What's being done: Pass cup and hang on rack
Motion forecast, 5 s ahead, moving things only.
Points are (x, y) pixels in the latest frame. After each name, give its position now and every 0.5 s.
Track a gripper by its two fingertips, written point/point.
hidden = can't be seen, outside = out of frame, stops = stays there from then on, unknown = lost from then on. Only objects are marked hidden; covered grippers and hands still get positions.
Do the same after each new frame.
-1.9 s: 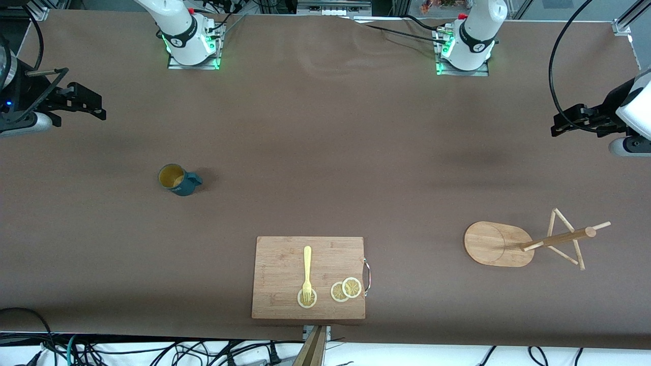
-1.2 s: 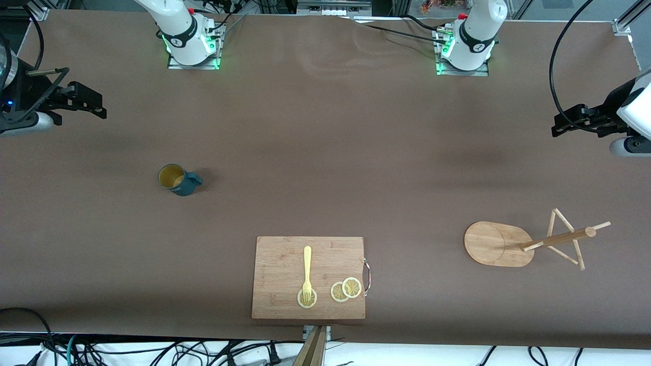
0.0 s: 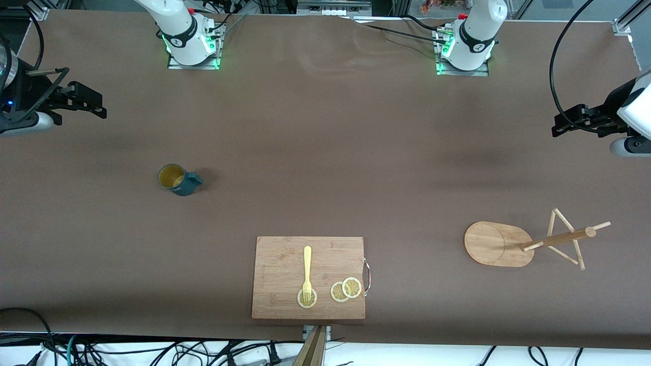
teal mug with yellow interior: (179, 180) (179, 180) (179, 180) (179, 180) (179, 180) (179, 180) (179, 180) (179, 180) (180, 180) (202, 174) (270, 161)
robot's right gripper: (65, 122)/(105, 116) (65, 122)/(105, 116) (65, 122)/(105, 116) (77, 130)/(115, 125) (123, 168)/(154, 164) (134, 181)/(162, 178) (141, 181)/(166, 178) (151, 181)/(168, 179) (164, 181)/(165, 181) (171, 179)/(172, 179) (257, 154)/(258, 155)

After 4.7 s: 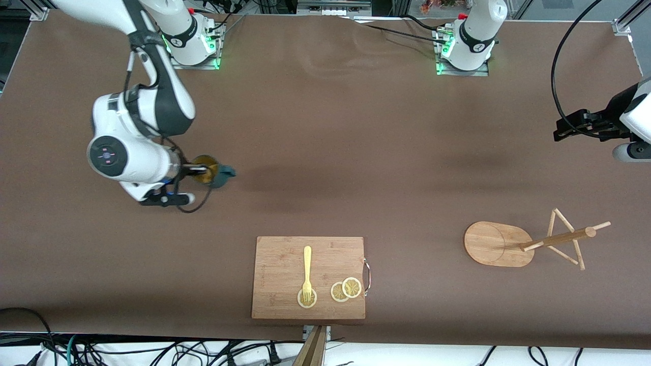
teal mug with yellow interior: (212, 172) (304, 155) (368, 155) (400, 151) (404, 150) (400, 140) (396, 133) (392, 135) stops
robot's left gripper: (556, 136)/(598, 136) (559, 138)/(600, 138) (551, 138)/(592, 139) (530, 138)/(570, 144) (529, 139)/(568, 151) (532, 139)/(570, 150) (529, 138)/(566, 151) (521, 134)/(548, 159) (518, 135)/(537, 164) (495, 139)/(499, 172) (450, 141)/(448, 172)
robot's right gripper: (196, 172)/(197, 172) (289, 148)/(290, 149) (362, 142)/(363, 143) (392, 139)/(393, 140) (394, 139)/(395, 141) (384, 136)/(385, 136) (381, 130)/(382, 130) (375, 133)/(376, 133) (366, 133)/(380, 136) (345, 125)/(376, 133) (221, 159)/(257, 166)

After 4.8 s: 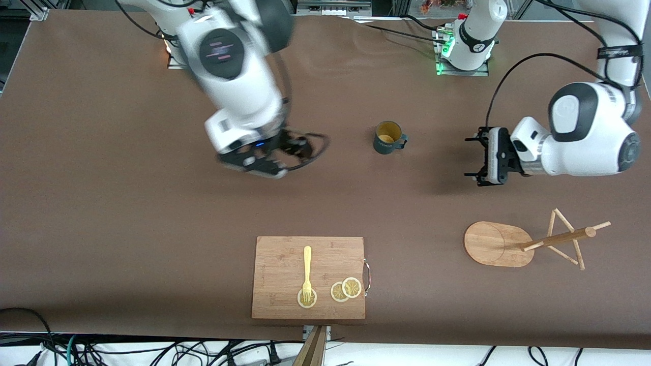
robot's left gripper: (465, 142)/(465, 173) (431, 135)/(428, 164) (425, 133)/(420, 160) (420, 135)/(416, 160) (417, 139)/(415, 162) (416, 139)/(415, 162) (411, 138)/(411, 161) (403, 133)/(403, 157) (399, 130)/(400, 153) (395, 132)/(395, 148) (393, 137)/(394, 143)
robot's right gripper: (264, 152)/(298, 161) (167, 157)/(206, 160) (116, 140)/(155, 141) (101, 133)/(139, 134) (93, 127)/(133, 128) (84, 129)/(125, 130) (91, 132)/(132, 132) stops

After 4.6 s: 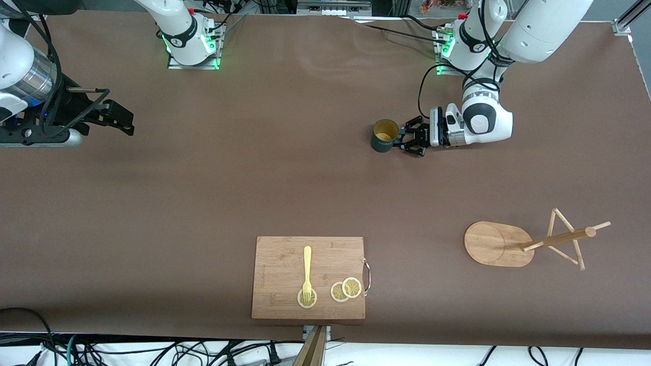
teal mug with yellow interior: (386, 135) (394, 143) (402, 150) (447, 161) (499, 170) (522, 182) (540, 196) (547, 205) (552, 213) (548, 218) (548, 218)
robot's left gripper: (394, 134)/(394, 146) (393, 137)/(393, 143) (404, 141)/(405, 147) (447, 141)/(447, 146) (502, 146)/(500, 148) (527, 155)/(523, 156) (541, 171)/(536, 172) (547, 182)/(541, 183) (553, 188)/(546, 188) (561, 188)/(541, 189) (564, 164)/(539, 168)

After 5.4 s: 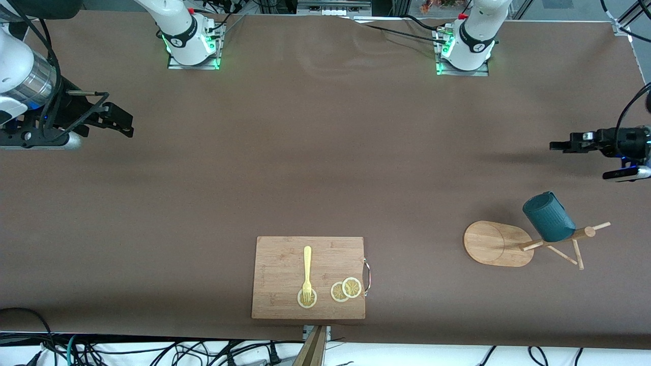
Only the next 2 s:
robot's left gripper: (570, 137)/(551, 144) (581, 126)/(578, 133) (534, 136)/(562, 145) (540, 149)/(583, 159) (550, 124)/(594, 126)

